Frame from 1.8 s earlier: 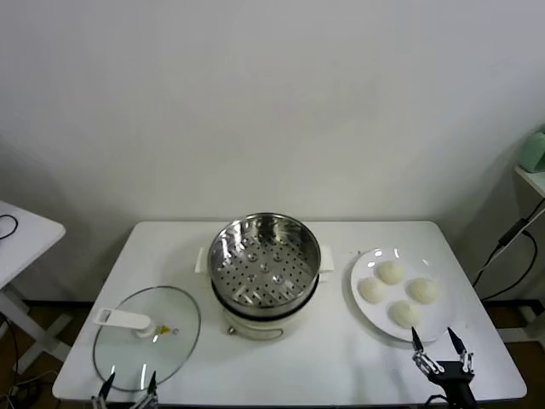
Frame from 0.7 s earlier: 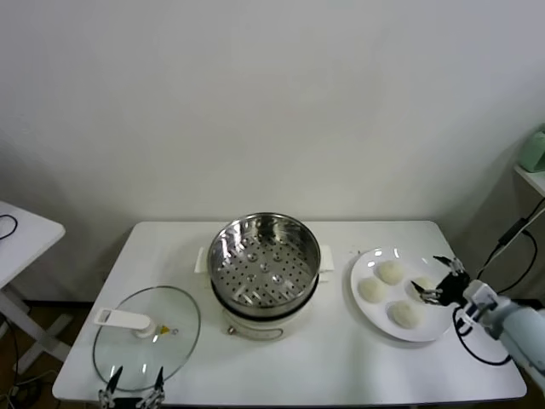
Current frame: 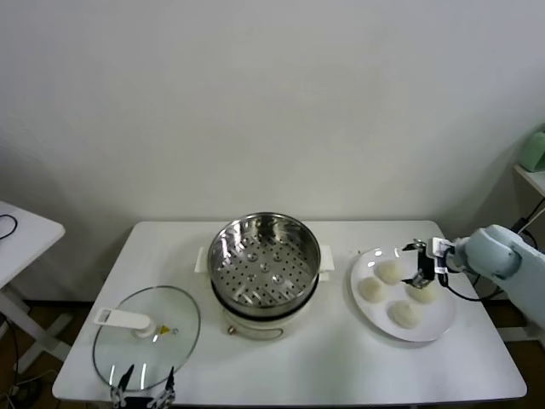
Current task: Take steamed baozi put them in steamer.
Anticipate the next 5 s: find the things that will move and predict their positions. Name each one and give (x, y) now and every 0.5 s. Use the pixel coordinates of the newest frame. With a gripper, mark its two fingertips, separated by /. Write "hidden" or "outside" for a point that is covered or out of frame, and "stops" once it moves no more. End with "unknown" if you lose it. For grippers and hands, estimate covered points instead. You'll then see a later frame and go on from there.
white steamed baozi: (390, 272) (390, 272) (390, 272) (390, 272) (389, 270) (388, 262) (376, 237) (333, 214) (280, 224) (270, 236) (265, 239)
robot's left gripper: (131, 368)/(170, 368) (126, 368)/(166, 368) (120, 372)/(160, 371) (118, 374)/(157, 374) (117, 374)/(156, 374) (116, 375)/(156, 375) (115, 373)/(155, 373) (116, 371)/(155, 371) stops
robot's right gripper: (400, 251)/(400, 282) (394, 248)/(402, 277) (391, 252)/(401, 279) (388, 259)/(397, 285) (387, 261)/(394, 283) (386, 255)/(394, 274) (374, 226)/(385, 245) (319, 202)/(337, 219) (269, 220)/(291, 230) (257, 235)/(280, 241) (254, 235)/(276, 241)

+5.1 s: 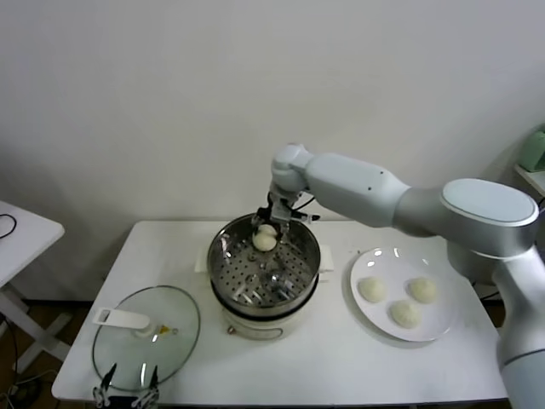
white steamed baozi: (372, 290) (372, 290) (372, 290) (372, 290) (372, 290) (372, 290) (373, 289) (374, 283) (365, 256) (332, 242) (287, 245)
robot's right gripper: (254, 235)/(275, 242) (249, 233)/(278, 242) (273, 210)/(300, 228) (345, 216)/(361, 244) (378, 253)/(387, 283) (374, 269)/(382, 298) (369, 278)/(375, 306) (373, 279)/(378, 300) (368, 251)/(375, 273) (328, 210)/(336, 235) (270, 218)/(279, 244)

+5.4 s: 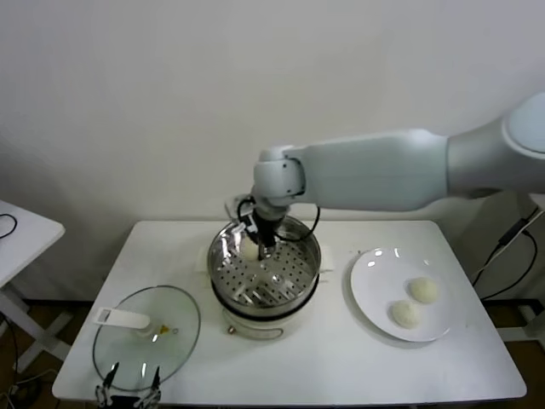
white steamed baozi: (251, 248) (241, 258) (238, 264) stops
white steamed baozi: (406, 314) (406, 314) (406, 314) (406, 314) (406, 314) (406, 314) (406, 314) (406, 314) (405, 313) (384, 295) (351, 266)
robot's right gripper: (251, 239)/(261, 263) (241, 248)/(251, 271) (233, 253)/(243, 277) (242, 243)/(255, 273) (313, 224)/(327, 255) (378, 250)/(389, 282) (402, 283)/(413, 316) (408, 297)/(418, 329) (405, 299)/(413, 330) (401, 296)/(408, 321) (379, 248)/(392, 272)

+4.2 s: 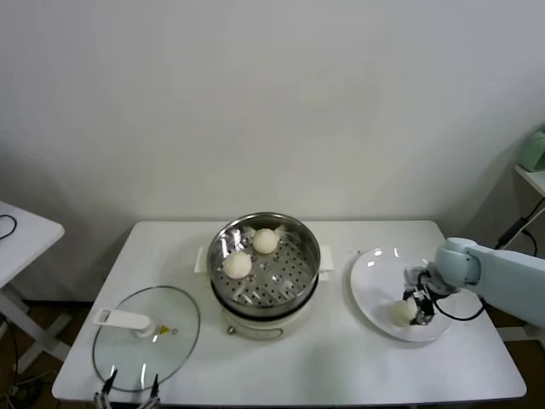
white steamed baozi: (404, 312) (371, 283) (337, 254) (306, 248) (280, 274) (263, 290) stops
robot's right gripper: (403, 301)/(410, 327) (396, 283)/(404, 307) (356, 227)/(373, 249) (292, 238)/(318, 253) (256, 275)/(284, 282) (250, 288)/(276, 293) (246, 282)/(280, 290) (303, 248)/(334, 266) (386, 245)/(406, 275) (418, 264)/(432, 294) (423, 274)/(434, 303)

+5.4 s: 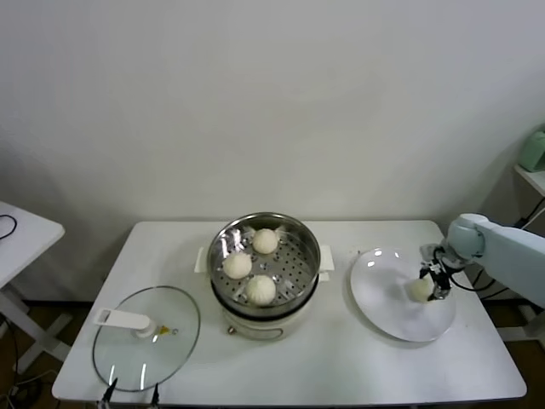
white steamed baozi: (423, 290) (422, 279) (396, 239) (343, 230) (306, 236) (291, 253) (290, 260) stops
robot's left gripper: (115, 381)/(155, 385) (114, 380)/(154, 384) (115, 376)/(154, 379) (115, 374)/(155, 377) (114, 375)/(154, 378) (111, 377)/(152, 380) (111, 376)/(151, 379) (111, 374)/(151, 377) (113, 368)/(153, 372) (116, 365)/(156, 369) (118, 363)/(157, 367)
robot's right gripper: (420, 278)/(428, 302) (420, 274)/(427, 296) (399, 238)/(408, 260) (346, 215)/(355, 239) (306, 223)/(315, 247) (289, 243)/(297, 265) (287, 248)/(296, 272) (290, 233)/(300, 263) (296, 207)/(290, 241) (325, 194)/(304, 223) (378, 225)/(347, 244)

